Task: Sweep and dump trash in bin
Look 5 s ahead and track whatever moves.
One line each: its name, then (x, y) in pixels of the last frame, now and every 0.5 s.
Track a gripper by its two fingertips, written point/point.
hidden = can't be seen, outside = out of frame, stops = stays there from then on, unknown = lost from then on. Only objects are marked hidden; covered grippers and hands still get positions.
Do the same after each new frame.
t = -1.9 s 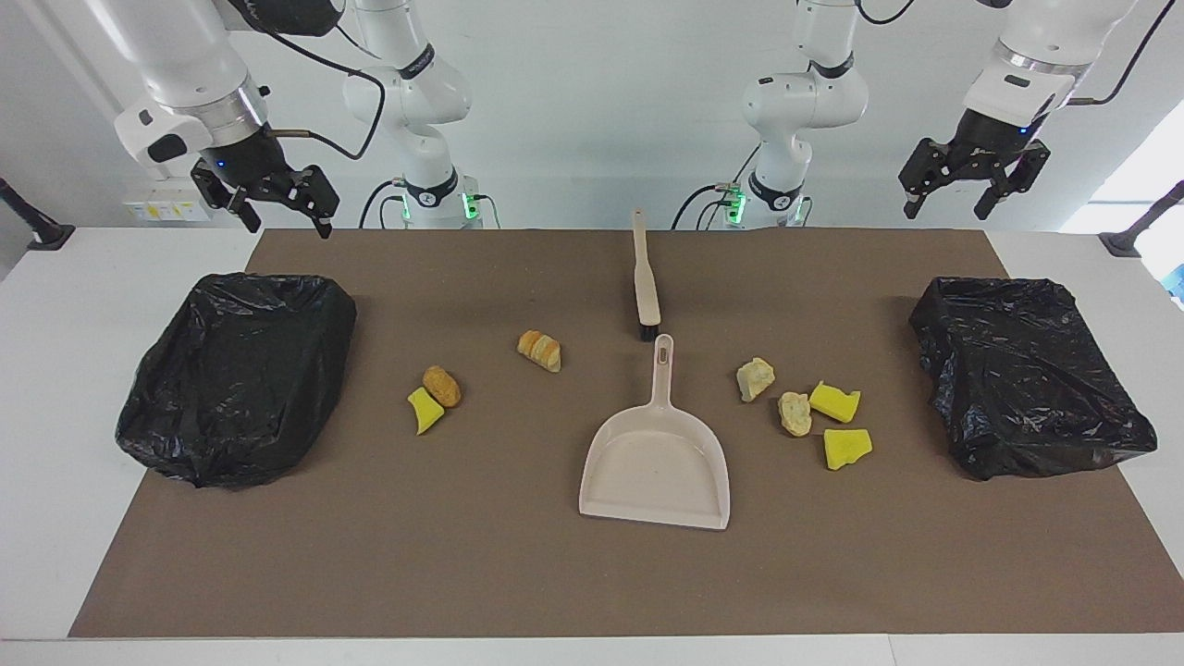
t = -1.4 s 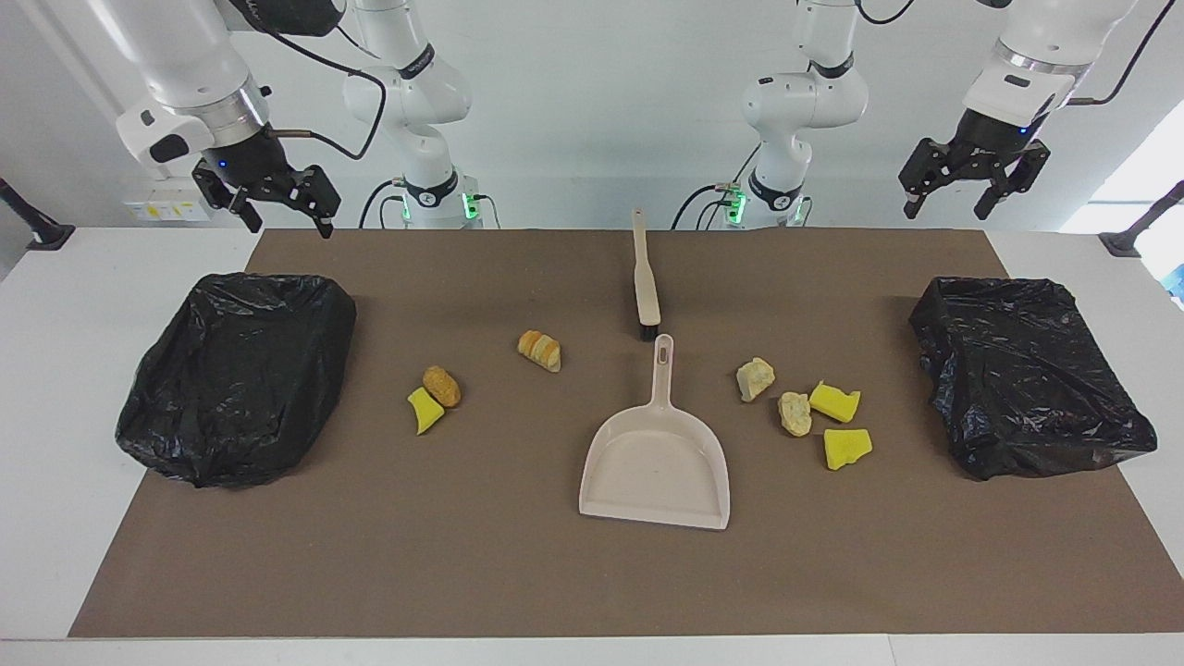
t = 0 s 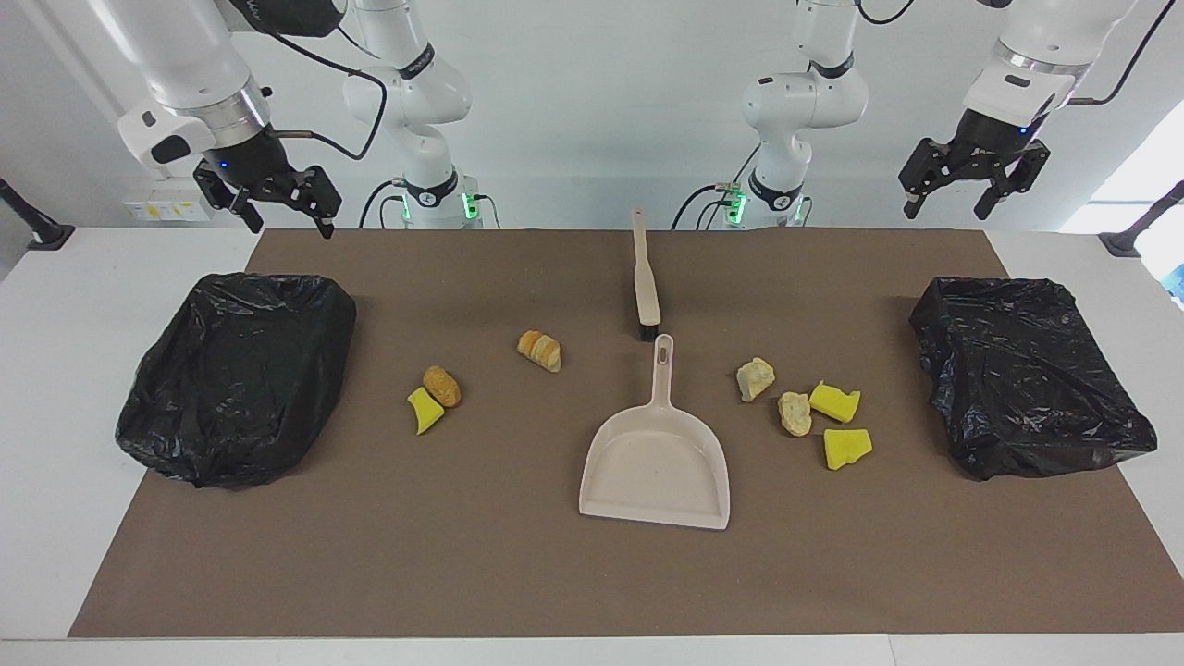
robot's right gripper: (261, 228)/(326, 234) (264, 229)/(330, 233) (278, 232)/(344, 235) (348, 298)/(413, 296) (468, 350)/(528, 353) (556, 362)/(614, 364) (620, 369)/(675, 370) (642, 384)/(688, 384) (646, 382)/(682, 382) (651, 383)/(675, 383) (640, 390)/(658, 391)

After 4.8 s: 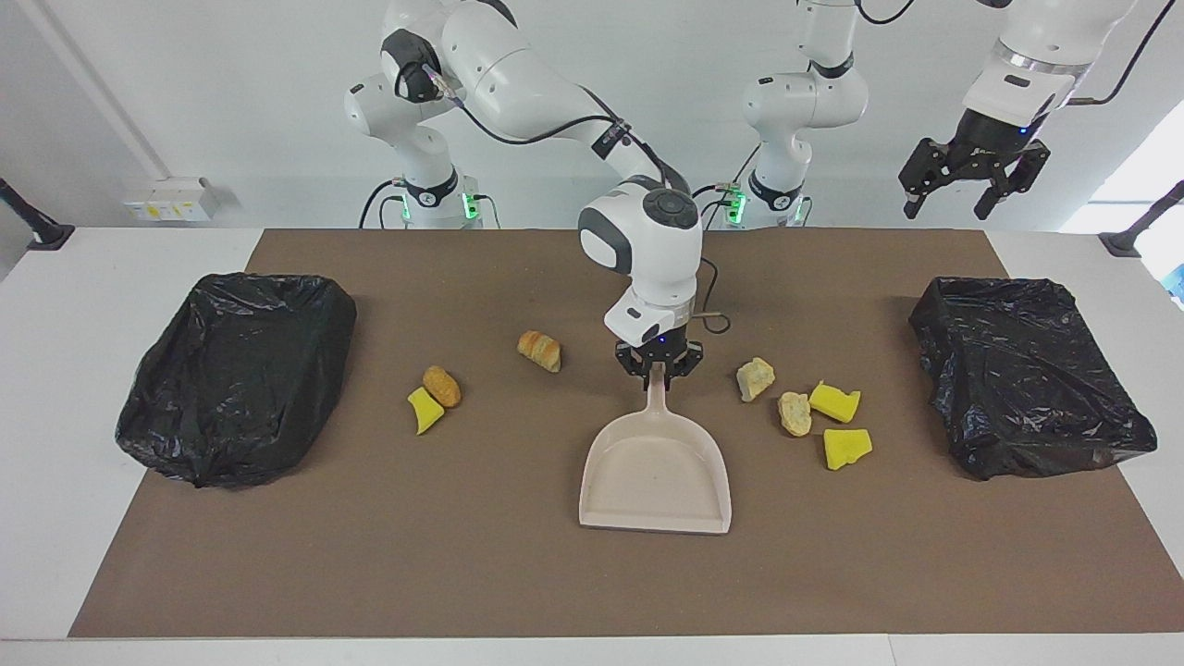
beige dustpan: (655, 461) (635, 459) (588, 446) (545, 436) (548, 397) (547, 373) (542, 368) (542, 365) (544, 363) (550, 360) (564, 361)
beige hand brush with black bristles: hidden hidden (644, 281) (644, 281) (644, 281) (644, 281) (644, 281) (644, 281) (644, 283) (695, 298) (817, 329)
robot's left gripper: (914, 214)/(979, 214) (914, 214)/(979, 214) (908, 209)/(972, 209) (903, 209)/(967, 209) (775, 229)/(836, 234) (668, 251)/(717, 252) (630, 250)/(674, 250) (622, 251)/(663, 251) (637, 255)/(648, 255) (674, 261)/(686, 260) (800, 288)/(814, 287)
robot's right gripper: (647, 388)/(665, 389) (625, 381)/(643, 381) (556, 360)/(575, 356) (479, 365)/(497, 354) (473, 356)/(484, 340) (474, 352)/(480, 336) (472, 349)/(477, 334) (474, 350)/(477, 335) (476, 349)/(479, 334) (483, 348)/(484, 333) (502, 351)/(503, 336)

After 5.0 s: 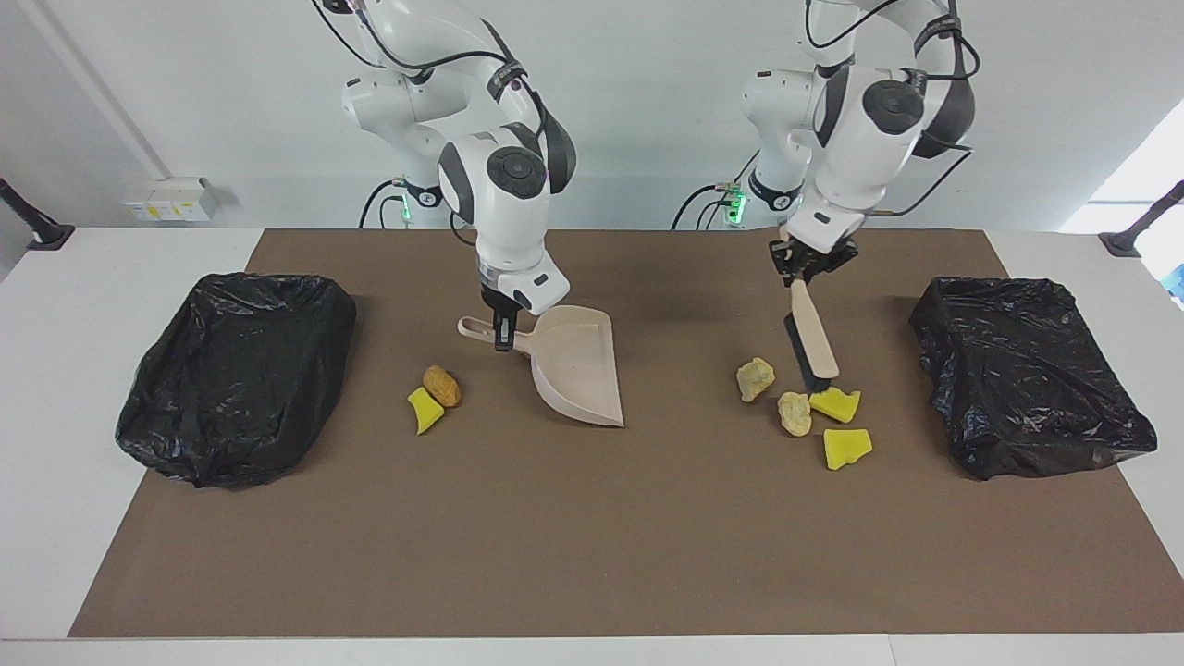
beige dustpan: (564, 361) (566, 364) (572, 368) (605, 367) stops
beige hand brush with black bristles: (807, 324) (914, 379) (912, 427) (877, 411) (817, 389) (776, 381) (735, 372) (686, 348) (720, 328) (744, 302) (712, 306)
pale bread chunk: (755, 377) (755, 377) (755, 377) (755, 377) (746, 372) (717, 359) (689, 345) (668, 333) stops
oval bread piece: (794, 413) (794, 413) (794, 413) (794, 413) (763, 405) (722, 398) (682, 387) (638, 366) (618, 368) stops
yellow sponge piece: (834, 401) (834, 401) (834, 401) (833, 401) (784, 382) (745, 374) (706, 365) (661, 349) (650, 358) stops
yellow sponge piece: (845, 446) (845, 446) (845, 446) (841, 444) (795, 435) (752, 428) (708, 417) (658, 397) (633, 395) stops
robot's left gripper: (786, 283)/(800, 282) (891, 340)/(906, 339) (896, 387)/(911, 387) (863, 375)/(877, 375) (802, 349)/(815, 349) (764, 342)/(777, 343) (728, 333)/(741, 334) (682, 314)/(695, 317) (683, 301)/(696, 302) (735, 254)/(747, 252) (688, 279)/(700, 278)
robot's right gripper: (502, 349)/(503, 334) (503, 352)/(505, 337) (507, 354)/(510, 340) (532, 352)/(535, 337) (544, 353)/(547, 338) stops

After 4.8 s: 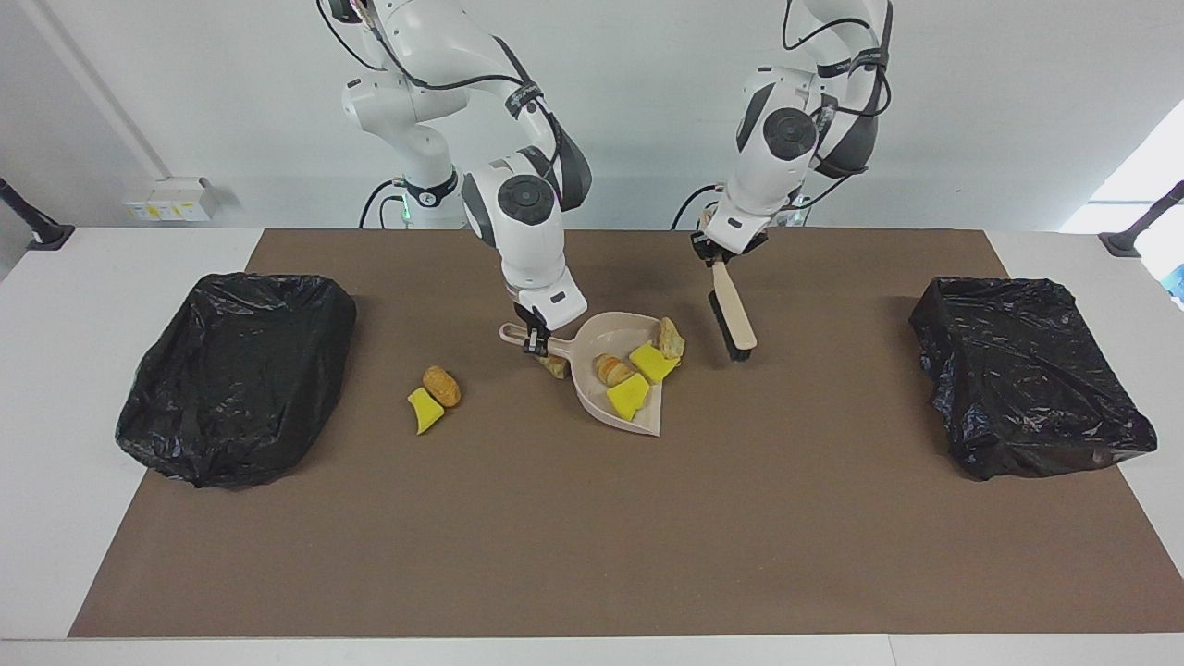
beige dustpan: (607, 368) (605, 367) (603, 367) (595, 370) (561, 371) (479, 370) (344, 368) (226, 329) (191, 315) (175, 309) (159, 294)
beige hand brush with black bristles: (729, 300) (684, 315) (666, 321) (681, 302) (695, 288) (679, 293) (668, 300) (666, 298) (659, 296) stops
pale bread chunk: (670, 340) (651, 340) (640, 342) (629, 343) (597, 341) (521, 339) (394, 339) (276, 303) (251, 293) (250, 305) (252, 318)
oval bread piece: (612, 370) (605, 371) (595, 375) (583, 379) (547, 380) (464, 379) (329, 377) (209, 336) (183, 321) (205, 334) (232, 352)
yellow sponge piece: (651, 363) (640, 365) (628, 366) (616, 367) (583, 366) (502, 364) (372, 364) (257, 327) (230, 317) (244, 328) (260, 339)
yellow sponge piece: (627, 396) (623, 397) (616, 398) (605, 401) (570, 403) (486, 405) (342, 407) (224, 364) (195, 350) (203, 363) (215, 381)
robot's left gripper: (708, 265)/(720, 263) (669, 288)/(681, 288) (653, 290)/(665, 291) (666, 265)/(679, 266) (685, 241)/(697, 241) (669, 257)/(681, 257) (656, 267)/(668, 267) (652, 269)/(671, 269) (662, 271)/(707, 268) (735, 263)/(785, 261) (824, 264)/(878, 267)
robot's right gripper: (541, 355)/(545, 341) (540, 356)/(543, 342) (539, 357)/(542, 342) (533, 360)/(536, 345) (495, 361)/(498, 346) (401, 358)/(406, 341) (254, 351)/(264, 335) (126, 309)/(137, 293) (76, 271)/(86, 255) (86, 269)/(100, 254) (55, 238)/(71, 223)

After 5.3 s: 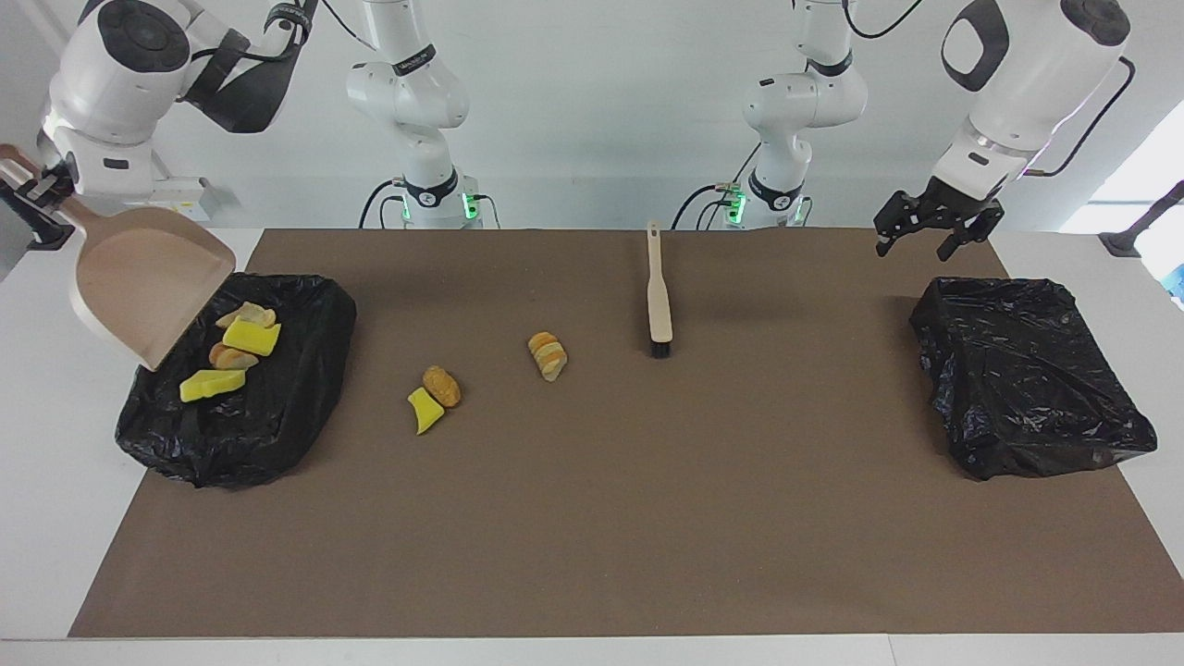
beige dustpan: (141, 274) (239, 306) (307, 343) (396, 382) (511, 424) (602, 455) (637, 469) stops
robot's left gripper: (884, 252)/(941, 256) (918, 244)/(982, 247) (919, 249)/(982, 251) (929, 248)/(992, 249) (932, 243)/(996, 244) (921, 231)/(983, 234) (952, 240)/(1015, 240) (927, 250)/(990, 251) (875, 284)/(935, 284) (826, 319)/(886, 322) (701, 359)/(759, 367)
robot's right gripper: (45, 208)/(62, 194) (143, 243)/(160, 230) (243, 264)/(265, 256) (371, 296)/(392, 292) (500, 340)/(519, 339) (603, 372)/(621, 372) (624, 397)/(653, 397) (601, 389)/(658, 390) (562, 334)/(620, 332) (550, 296)/(605, 293) (565, 269)/(616, 264)

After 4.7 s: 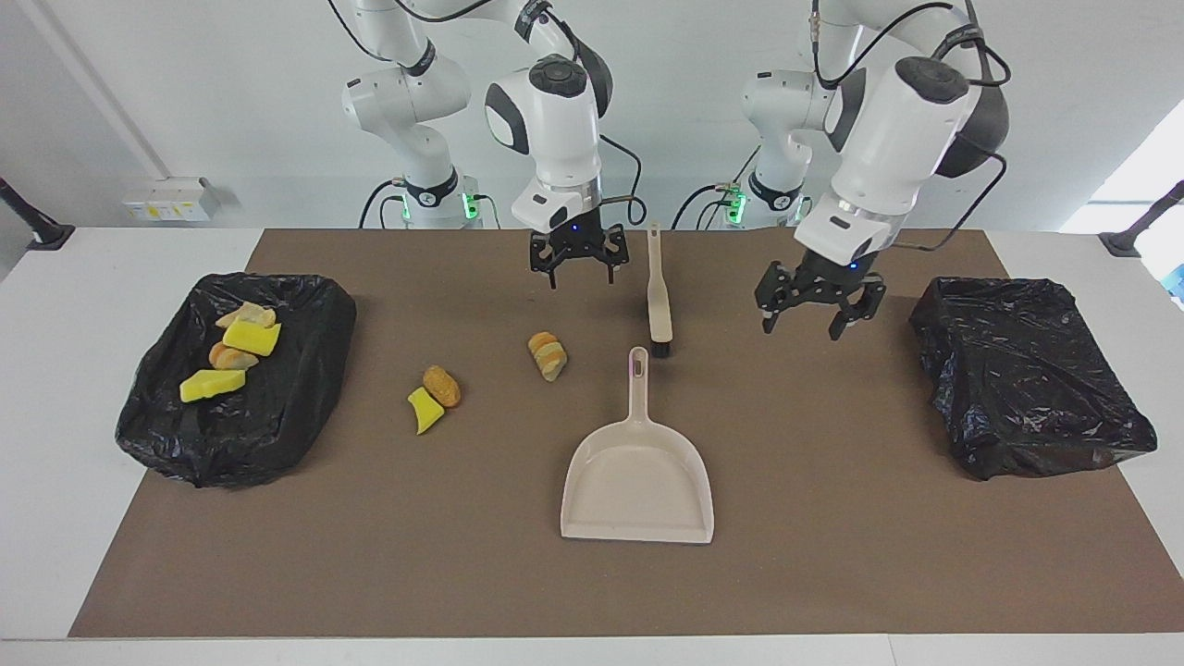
beige dustpan: (636, 470) (636, 470) (636, 470) (636, 470) (635, 472) (642, 478) (680, 480) (724, 472) (732, 431) (700, 407) (694, 405)
beige hand brush with black bristles: (657, 296) (657, 296) (657, 296) (657, 296) hidden hidden (659, 295) (648, 290) (586, 294) (475, 328) (405, 350)
robot's left gripper: (774, 328)/(835, 334) (660, 369)/(716, 378) (621, 374)/(673, 383) (613, 378)/(664, 388) (623, 387)/(642, 391) (658, 390)/(676, 396) (710, 390)/(728, 399) (790, 405)/(806, 418) (814, 383)/(823, 398) (770, 364)/(778, 379) (754, 348)/(776, 383)
robot's right gripper: (556, 287)/(609, 282) (584, 264)/(634, 258) (606, 263)/(653, 260) (629, 268)/(671, 267) (635, 268)/(673, 267) (641, 268)/(668, 267) (652, 263)/(664, 263) (645, 256)/(657, 256) (581, 253)/(595, 254) (479, 287)/(493, 289) (400, 310)/(414, 311)

